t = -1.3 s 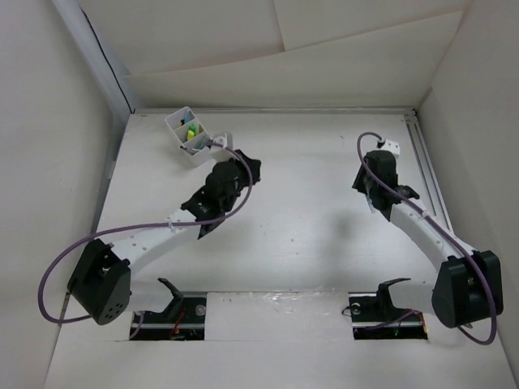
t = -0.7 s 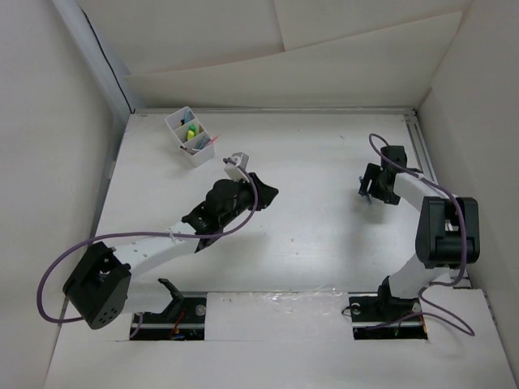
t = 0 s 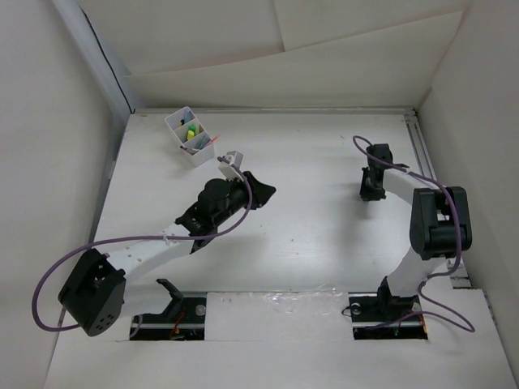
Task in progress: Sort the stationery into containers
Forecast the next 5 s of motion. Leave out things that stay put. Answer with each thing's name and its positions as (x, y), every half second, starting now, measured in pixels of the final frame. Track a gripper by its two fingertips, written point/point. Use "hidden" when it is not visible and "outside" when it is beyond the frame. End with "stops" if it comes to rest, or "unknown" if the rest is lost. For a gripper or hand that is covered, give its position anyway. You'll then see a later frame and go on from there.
blue pen: hidden (302, 184) (294, 189) (279, 198) (269, 189) (218, 129) hidden hidden hidden (202, 144) (202, 144)
left gripper: (276, 189)/(272, 194) (283, 186)/(263, 174) (283, 182)/(264, 172) (276, 177)/(272, 185) (269, 169)/(265, 178) (213, 121)/(210, 126) (209, 125)/(205, 129) (206, 130)/(201, 134) (209, 117)/(171, 121) (192, 87)/(146, 109) (197, 151)/(165, 135)
right gripper: (362, 197)/(368, 199) (323, 195)/(329, 200) (295, 198)/(300, 203) (279, 203)/(284, 207) (275, 203)/(291, 215) (301, 193)/(313, 208) (300, 192)/(313, 207) (298, 191)/(311, 207) (300, 189)/(313, 206) (303, 188)/(315, 206) (312, 186)/(320, 205)

